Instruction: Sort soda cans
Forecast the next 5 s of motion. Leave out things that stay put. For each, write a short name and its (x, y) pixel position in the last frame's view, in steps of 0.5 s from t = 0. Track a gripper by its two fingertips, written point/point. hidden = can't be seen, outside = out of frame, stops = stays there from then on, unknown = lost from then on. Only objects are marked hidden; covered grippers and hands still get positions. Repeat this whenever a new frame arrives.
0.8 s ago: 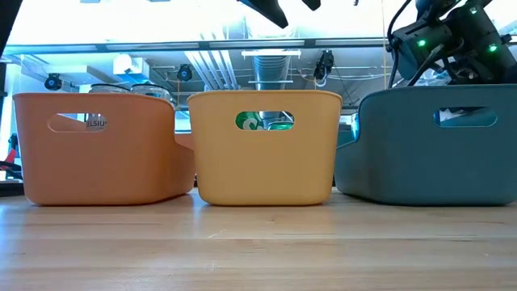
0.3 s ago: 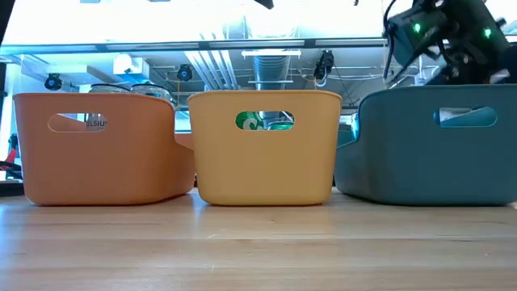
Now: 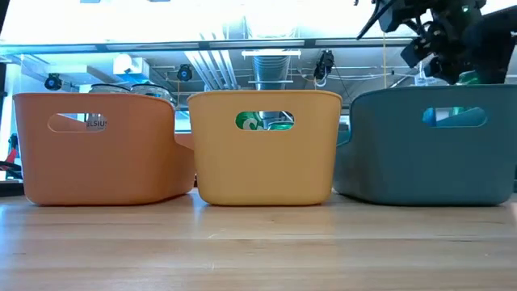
green soda can: (466, 99) (455, 107) (375, 74) (332, 67) (315, 84) (303, 105) (294, 124) (288, 136) stops
right gripper: (488, 107)/(457, 99) (465, 124)/(445, 113) (382, 73)/(390, 64) (345, 59)/(346, 41) (330, 78)/(316, 56) (318, 100)/(302, 81) (312, 121)/(294, 105) (318, 107)/(294, 95) (344, 42)/(307, 34) (374, 31)/(332, 11) (408, 39)/(368, 13)

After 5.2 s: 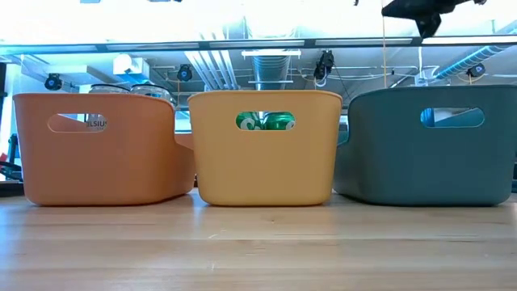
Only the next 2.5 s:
left gripper: outside (179, 30)/(174, 2) (139, 39)/(119, 4) (140, 65)/(115, 32) (118, 83)/(116, 58) (113, 89)/(118, 66)
right gripper: (422, 39)/(382, 13) (429, 44)/(380, 27) (441, 50)/(419, 9) (426, 86)/(410, 58) (426, 108)/(408, 78) (427, 112)/(407, 82)

